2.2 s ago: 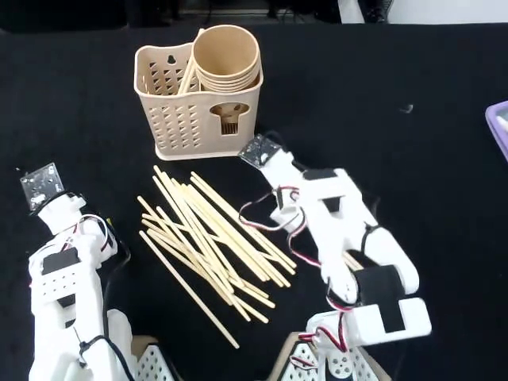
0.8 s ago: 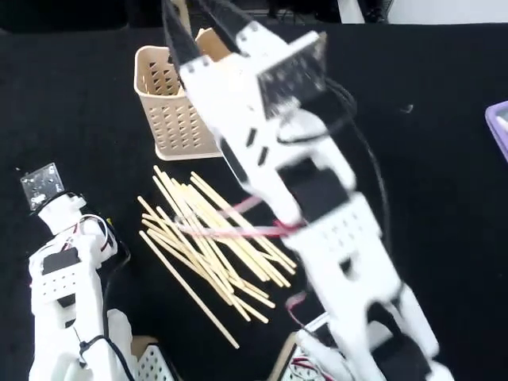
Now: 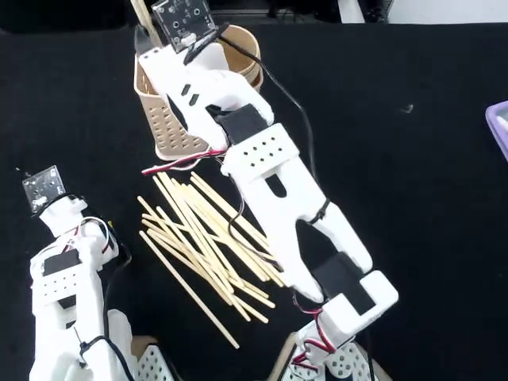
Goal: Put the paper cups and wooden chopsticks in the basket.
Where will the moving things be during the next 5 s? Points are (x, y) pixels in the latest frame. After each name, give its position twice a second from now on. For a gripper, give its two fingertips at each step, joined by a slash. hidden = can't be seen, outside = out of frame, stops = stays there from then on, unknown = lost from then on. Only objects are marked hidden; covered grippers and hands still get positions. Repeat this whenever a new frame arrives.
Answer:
wooden chopstick: (161, 49) (158, 80) (157, 87) stops
wooden chopstick: (166, 48) (163, 79) (163, 86) stops
wooden chopstick: (244, 220) (244, 220) (244, 220) (244, 220) (259, 221) (308, 232) (336, 249) (332, 244) (293, 193) (233, 122) (173, 50)
wooden chopstick: (243, 225) (243, 225) (243, 225) (243, 225) (257, 226) (306, 237) (333, 254) (328, 248) (289, 197) (229, 125) (169, 53)
wooden chopstick: (239, 236) (239, 236) (239, 236) (239, 236) (241, 237) (248, 235) stops
right gripper: (141, 25)/(155, 20) (181, 103)/(203, 95) (205, 156)/(227, 146) (226, 202)/(244, 190) (253, 229)/(265, 218) (302, 237)/(310, 230) (322, 244)/(330, 238) (315, 235)/(323, 228) (278, 180)/(287, 175) (219, 98)/(230, 96) (159, 16)/(173, 16)

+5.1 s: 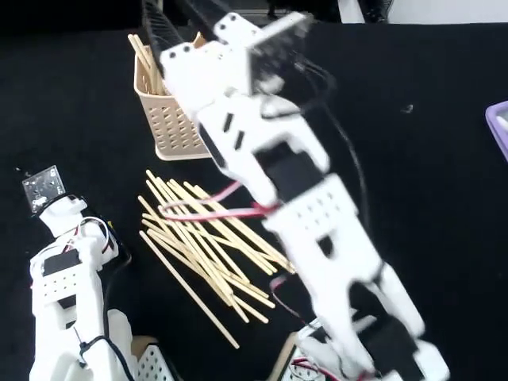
wooden chopstick: (161, 36) (165, 54) (184, 91) (184, 91) (184, 91) (184, 91) (184, 91) hidden hidden (186, 83) (186, 83)
wooden chopstick: (157, 38) (160, 57) (189, 109) (189, 109) (189, 109) (189, 109) (189, 109) hidden hidden hidden (189, 109)
wooden chopstick: (250, 232) (250, 232) (250, 232) (250, 232) (248, 233) (270, 225) (214, 165) (154, 73) (154, 52) (163, 78) (164, 84)
wooden chopstick: (240, 228) (240, 228) (240, 228) (240, 228) (240, 228) (259, 219) (206, 160) (149, 70) (150, 52) (156, 85) (156, 93)
right gripper: (148, 0)/(162, 0) (141, 10)/(156, 4) (176, 76)/(202, 67) (213, 218)/(232, 205) (237, 233)/(251, 221) (252, 217)/(261, 209) (197, 160)/(207, 151) (119, 38)/(133, 29) (122, 20)/(136, 12) (161, 78)/(184, 67) (206, 222)/(225, 208)

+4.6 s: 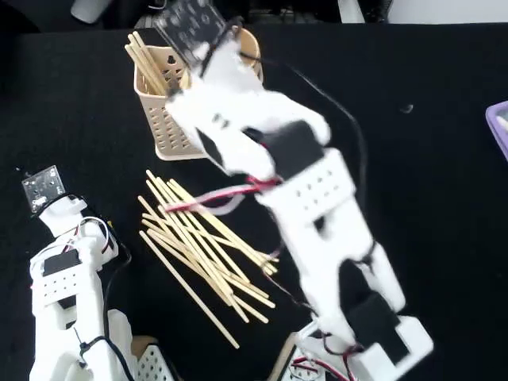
wooden chopstick: (223, 226) (223, 226) (221, 225) (242, 219) (215, 152) (181, 75) (166, 61) (165, 83) stops
wooden chopstick: (219, 229) (219, 229) (219, 229) (239, 221) (212, 155) (177, 77) (161, 64) (159, 90) stops
right gripper: (170, 92)/(195, 80) (208, 223)/(225, 210) (214, 229)/(223, 221) (230, 217)/(237, 210) (201, 151)/(210, 143) (156, 43)/(170, 41) (140, 17)/(160, 13) (152, 67)/(177, 56) (188, 192)/(207, 179) (200, 240)/(214, 228) (202, 233)/(211, 224)

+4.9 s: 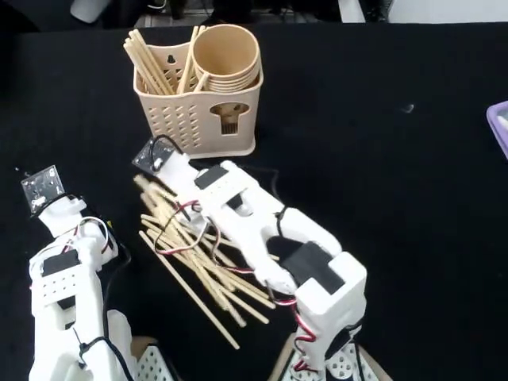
wooden chopstick: (202, 224) (214, 232) (218, 227) (198, 176) (166, 104) (167, 96) (168, 87) stops
wooden chopstick: (183, 227) (187, 226) (187, 219) (165, 162) (135, 86) (144, 90) (154, 94) stops
wooden chopstick: (187, 237) (187, 237) (187, 237) (187, 237) (187, 237) (187, 237) (187, 237) (186, 238) (183, 240) (182, 243) (198, 230)
wooden chopstick: (210, 237) (210, 239) (210, 239) (210, 239) (210, 239) (210, 239) (210, 239) (209, 239) (208, 241) (205, 248) (218, 237)
wooden chopstick: (206, 259) (206, 259) (206, 259) (206, 259) (206, 259) (206, 259) (206, 259) (206, 259) (206, 259) (204, 260) (214, 248)
wooden chopstick: (184, 252) (176, 258) stops
right gripper: (202, 232)/(212, 223) (199, 239)/(208, 230) (195, 229)/(203, 220) (170, 172)/(178, 163) (139, 105)/(151, 95) (150, 119)/(166, 107) (160, 133)/(181, 120) (181, 189)/(199, 174) (202, 258)/(214, 242) (194, 258)/(202, 249) (202, 240)/(210, 233)

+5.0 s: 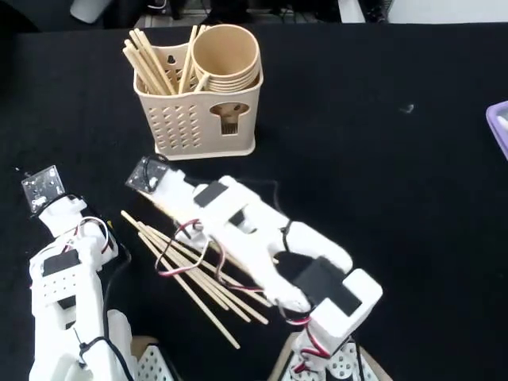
wooden chopstick: (198, 230) (180, 163) (162, 97) (166, 59) (179, 61) (191, 73) (195, 76) stops
wooden chopstick: (218, 237) (219, 241) (220, 246) stops
wooden chopstick: (214, 248) (197, 184) (180, 120) (175, 79) (171, 75) (171, 84) stops
right gripper: (202, 240)/(210, 233) (187, 181)/(196, 173) (171, 121)/(182, 114) (147, 33)/(160, 28) (154, 25)/(173, 20) (176, 112)/(197, 102) (198, 232)/(216, 216) (199, 264)/(214, 245) (206, 259)/(218, 244) (198, 258)/(210, 244) (198, 255)/(208, 242)

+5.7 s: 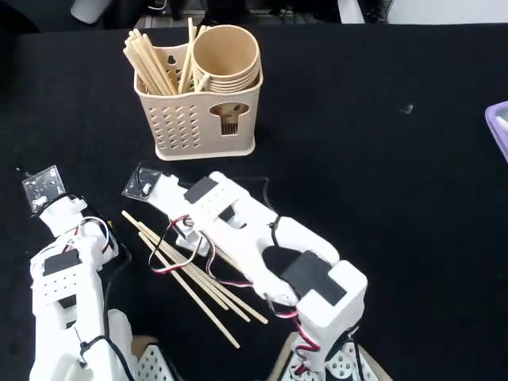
wooden chopstick: (216, 248) (210, 198) (161, 71) (164, 60) (171, 78) (172, 83) (172, 83) (172, 83) (172, 83) hidden hidden
wooden chopstick: (213, 251) (208, 201) (158, 73) (161, 61) (162, 80) (163, 86) stops
wooden chopstick: (175, 260) (175, 260) (175, 260) (175, 260) (175, 260) (175, 260) (181, 256) (190, 252) (194, 249) stops
wooden chopstick: (194, 271) (194, 271) (194, 271) (194, 271) (194, 271) (194, 271) (201, 259) (209, 244) (203, 199) (176, 108) (155, 36)
wooden chopstick: (208, 276) (208, 276) (208, 276) (208, 276) (208, 276) (208, 276) (215, 266) (223, 254) (216, 210) (185, 119) (160, 46)
left gripper: (79, 244)/(87, 240) (79, 244)/(87, 240) (79, 244)/(87, 240) (79, 244)/(87, 240) (79, 244)/(87, 240) (79, 244)/(87, 240) (74, 246)/(81, 242) (67, 248)/(75, 245) (65, 249)/(73, 245) (69, 247)/(77, 244) (72, 246)/(80, 243)
right gripper: (202, 248)/(209, 240) (195, 196)/(203, 188) (141, 54)/(155, 48) (135, 27)/(148, 19) (145, 38)/(166, 29) (174, 194)/(194, 179) (187, 230)/(203, 217) (195, 229)/(206, 219) (186, 186)/(195, 180) (150, 83)/(162, 80) (121, 0)/(136, 0)

